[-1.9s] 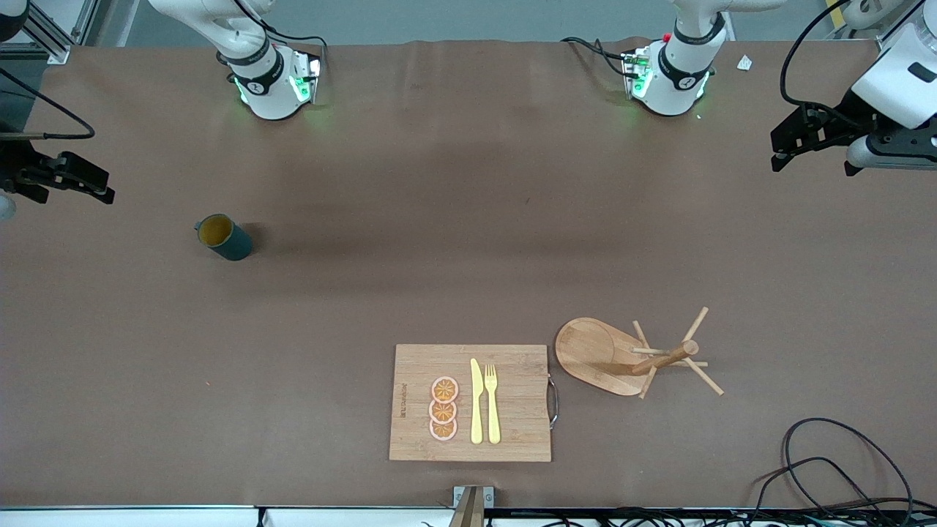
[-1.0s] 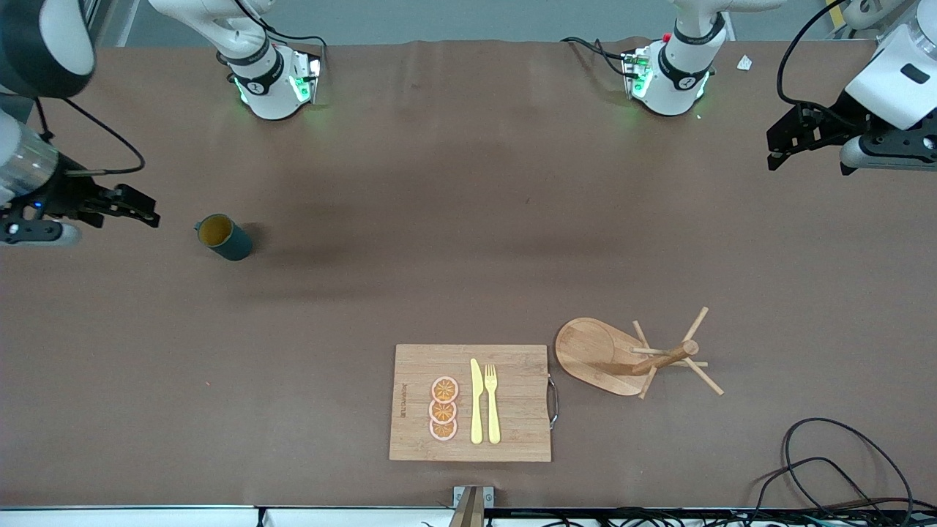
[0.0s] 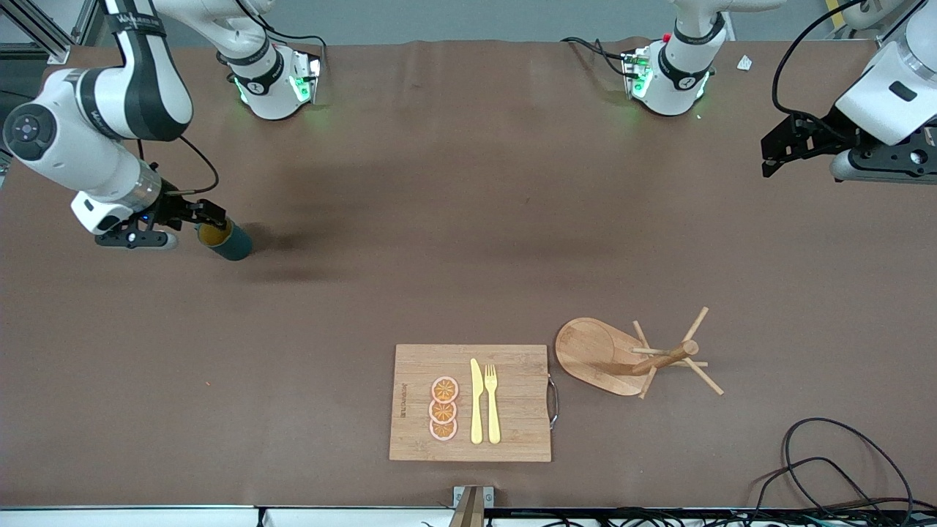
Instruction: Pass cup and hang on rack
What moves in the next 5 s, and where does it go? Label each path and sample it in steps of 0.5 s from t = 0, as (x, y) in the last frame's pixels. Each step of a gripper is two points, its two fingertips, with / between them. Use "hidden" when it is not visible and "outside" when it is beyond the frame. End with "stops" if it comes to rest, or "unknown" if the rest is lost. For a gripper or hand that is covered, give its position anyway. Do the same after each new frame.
dark teal mug: (224, 237) (224, 237) (224, 237) (224, 237) (224, 237) (224, 237) (220, 237) (243, 228) (321, 208) (415, 202) (464, 205)
robot's right gripper: (181, 226)/(222, 226) (199, 233)/(238, 233) (205, 237)/(243, 237) (213, 238)/(250, 238) (217, 238)/(248, 239) (223, 240)/(237, 240) (227, 240)/(229, 240) (253, 230)/(255, 231) (332, 209)/(334, 210) (422, 207)/(424, 208) (482, 214)/(483, 216)

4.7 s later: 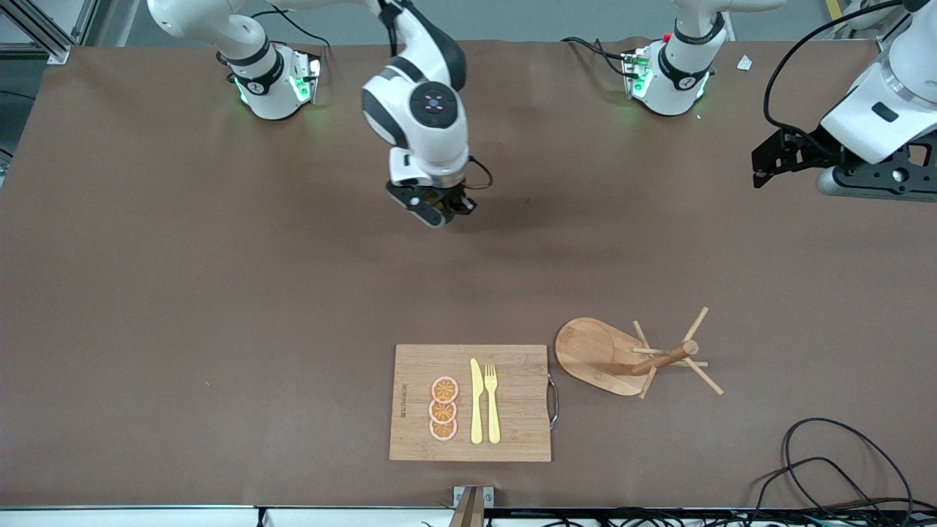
dark teal mug: (447, 201) (473, 208) (491, 212) stops
robot's left gripper: (757, 183)/(822, 189) (755, 185)/(818, 191) (733, 187)/(797, 193) (700, 186)/(763, 185) (675, 192)/(735, 188) (661, 187)/(722, 183) (605, 178)/(666, 171) (560, 183)/(618, 175) (501, 182)/(551, 168) (463, 184)/(503, 165) (453, 177)/(488, 156)
robot's right gripper: (446, 208)/(448, 210) (490, 222)/(491, 223) (492, 226)/(493, 227) (493, 225)/(494, 227) (496, 223)/(499, 228) (494, 209)/(510, 236) (477, 213)/(497, 246) (392, 205)/(430, 233) (274, 217)/(322, 235) (157, 228)/(211, 235) (74, 219)/(132, 221)

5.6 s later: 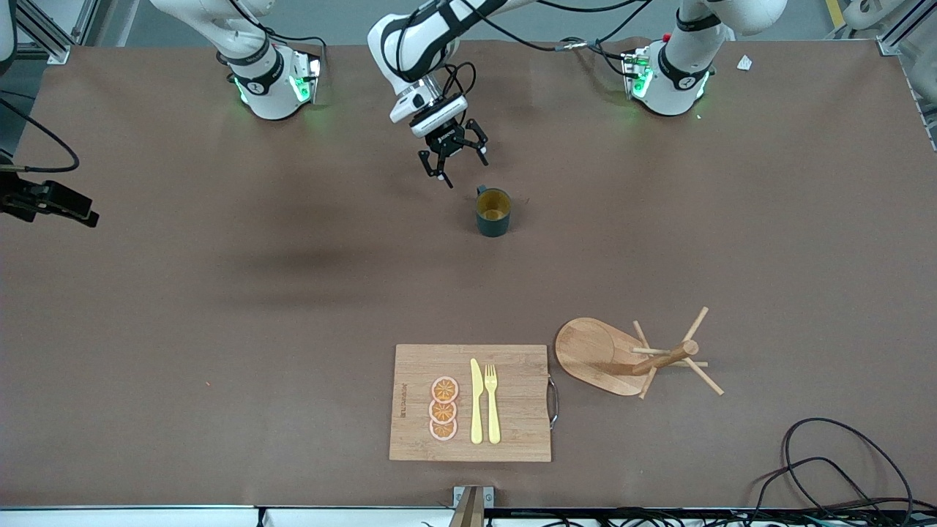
dark teal mug: (492, 212) (492, 212) (492, 212) (491, 215) (489, 222) (488, 232) (503, 244) (520, 251) (537, 258) (554, 265) (575, 300)
robot's left gripper: (453, 185)/(485, 165) (460, 188)/(488, 170) (464, 198)/(487, 184) (468, 206)/(489, 194) (470, 209)/(482, 201) (467, 222)/(474, 217) (479, 235)/(486, 228) (508, 224)/(516, 216) (541, 237)/(547, 228) (563, 262)/(565, 251) (606, 320)/(604, 308)
robot's right gripper: (36, 216)/(94, 221) (0, 214)/(61, 221) outside/(51, 222) outside/(60, 220) (11, 218)/(77, 220) (29, 219)/(96, 219) stops

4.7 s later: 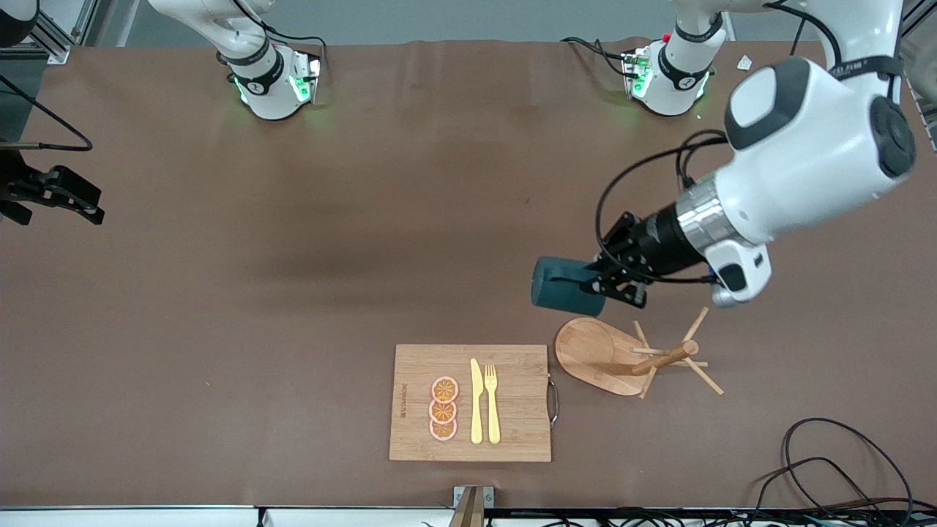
dark teal mug: (568, 285) (582, 312) (596, 339) (618, 355) (634, 360) (634, 362) (638, 362) (635, 356) stops
robot's left gripper: (584, 290)/(584, 277) (607, 333)/(606, 321) (610, 351)/(608, 339) (630, 360)/(629, 349) (650, 368)/(648, 356) (650, 369)/(648, 357) (657, 371)/(655, 359) (656, 382)/(650, 343) (643, 354)/(645, 302) (656, 291)/(695, 264) (709, 233)/(771, 227)

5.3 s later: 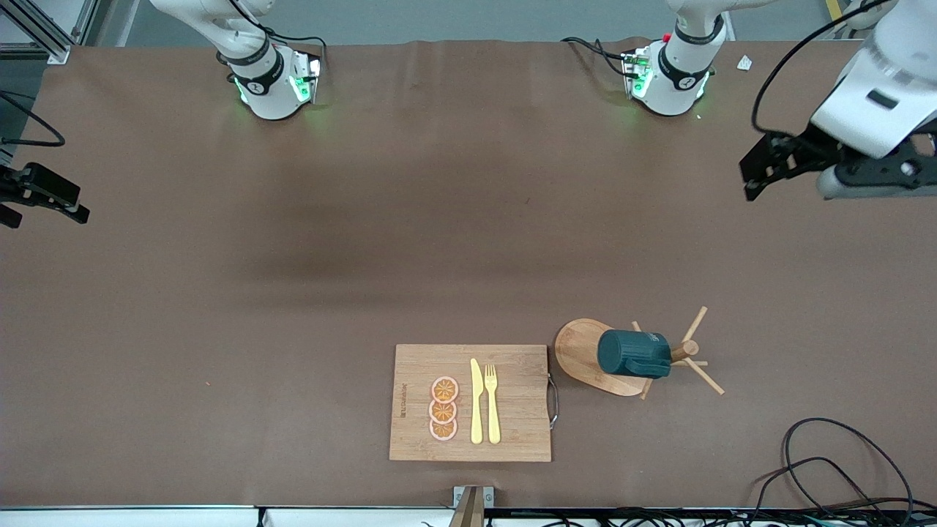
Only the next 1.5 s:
robot's left gripper: (748, 197)/(818, 196) (784, 152)/(856, 156) (768, 132)/(836, 136) (786, 138)/(853, 139)

